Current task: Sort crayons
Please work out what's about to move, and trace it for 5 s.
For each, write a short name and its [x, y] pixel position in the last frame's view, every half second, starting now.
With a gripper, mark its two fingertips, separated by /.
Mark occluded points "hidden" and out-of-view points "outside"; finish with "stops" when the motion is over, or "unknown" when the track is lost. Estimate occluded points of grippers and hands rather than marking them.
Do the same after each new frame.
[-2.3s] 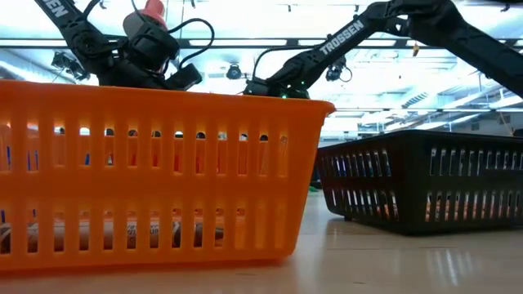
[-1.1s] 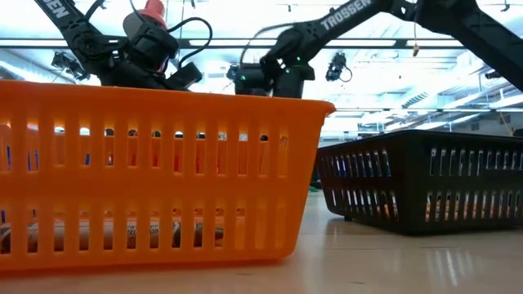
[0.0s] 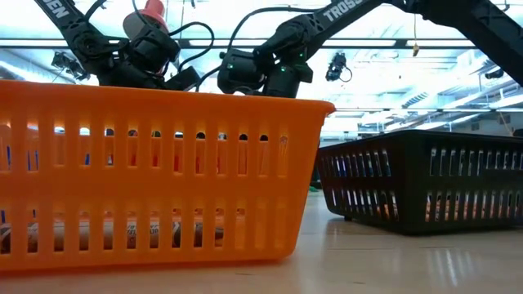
robot's left gripper: [215, 143]/[216, 144] [215, 143]/[216, 144] [215, 143]/[216, 144] [214, 143]/[216, 144] [214, 144]/[215, 145] [207, 153]/[208, 154] stops
robot's right gripper: [257, 190]/[246, 188] [238, 185]/[230, 181] [237, 188]/[229, 185] [244, 196]/[237, 195] [240, 197]/[239, 197] [239, 175]/[238, 175] [232, 108]/[231, 110] [234, 130]/[232, 133] [236, 155]/[234, 160] [233, 134]/[230, 141] [251, 170]/[249, 173]

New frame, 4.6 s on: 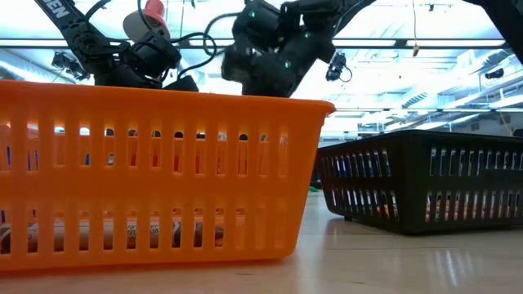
robot's right gripper: [231, 140]/[230, 145] [251, 168]/[248, 172] [255, 174]/[251, 174] [300, 185]/[282, 182] [298, 192]/[280, 189] [304, 204]/[289, 201] [308, 203]/[307, 203] [314, 173]/[312, 173] [278, 108]/[276, 110] [221, 97]/[220, 100] [227, 115]/[226, 118]

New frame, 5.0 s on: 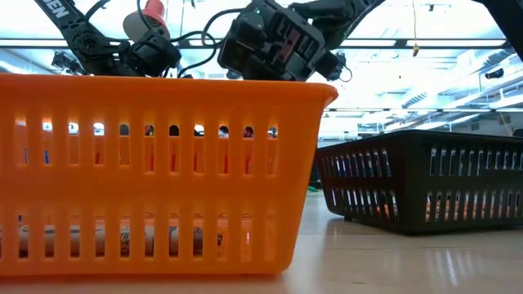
robot's right gripper: [227, 115]/[226, 118] [235, 127]/[232, 134] [242, 141]/[239, 146] [272, 190]/[265, 189] [269, 192]/[261, 190] [273, 197]/[267, 196] [276, 206]/[276, 206] [253, 129]/[253, 130] [220, 64]/[218, 66] [217, 144]/[216, 146] [217, 128]/[213, 134]

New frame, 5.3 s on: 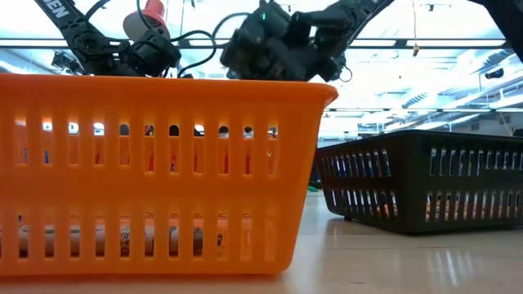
robot's left gripper: [208, 152]/[209, 153] [209, 151]/[210, 152] [209, 151]/[210, 152] [209, 151]/[209, 152] [209, 151]/[210, 152] [209, 151]/[210, 152] [208, 152]/[209, 153] [208, 152]/[209, 153] [208, 152]/[209, 153] [219, 147]/[220, 149] [240, 171]/[242, 174]
robot's right gripper: [214, 123]/[212, 127] [228, 152]/[223, 154] [234, 193]/[227, 193] [240, 197]/[236, 196] [240, 196]/[239, 196] [225, 135]/[223, 137] [228, 133]/[226, 136] [234, 140]/[229, 149] [245, 141]/[242, 146] [259, 161]/[259, 162] [275, 159]/[275, 160]

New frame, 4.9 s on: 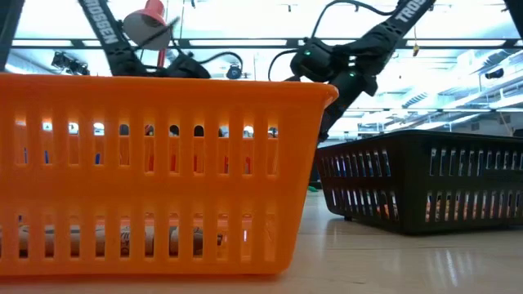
robot's left gripper: [236, 168]/[238, 170] [244, 176]/[246, 178] [245, 189]/[248, 192] [249, 187]/[251, 190] [242, 190]/[245, 193] [246, 191]/[248, 194] [254, 189]/[256, 191] [258, 190]/[261, 193] [255, 180]/[259, 182] [252, 198]/[255, 200] [252, 202]/[252, 202]
robot's right gripper: [275, 161]/[276, 162] [266, 150]/[266, 151] [269, 153]/[268, 154] [269, 153]/[268, 154] [269, 153]/[268, 154] [268, 152]/[267, 153] [270, 147]/[269, 148] [277, 147]/[277, 148] [275, 144]/[275, 145] stops

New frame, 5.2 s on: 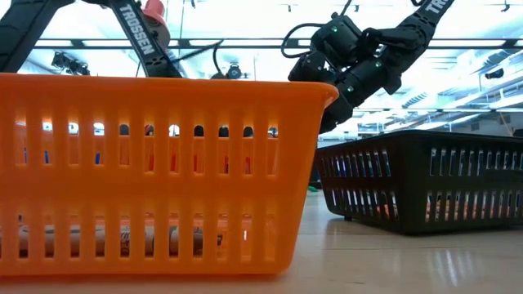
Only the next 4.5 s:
orange plastic basket: [152, 174] [152, 174] [152, 174] [152, 174] [152, 174] [152, 174] [152, 174] [152, 174] [156, 174] [176, 174]
robot's left gripper: [251, 197]/[251, 197] [225, 169]/[225, 169] [158, 117]/[156, 115] [61, 131]/[57, 126] [9, 165]/[3, 157] [78, 139]/[67, 122] [211, 143]/[211, 143] [224, 171]/[225, 172] [238, 178]/[240, 180] [245, 190]/[247, 192]
robot's right gripper: [274, 142]/[273, 142] [279, 150]/[279, 150] [280, 151]/[279, 151] [282, 153]/[281, 153] [276, 147]/[276, 146] [273, 142]/[273, 142] stops

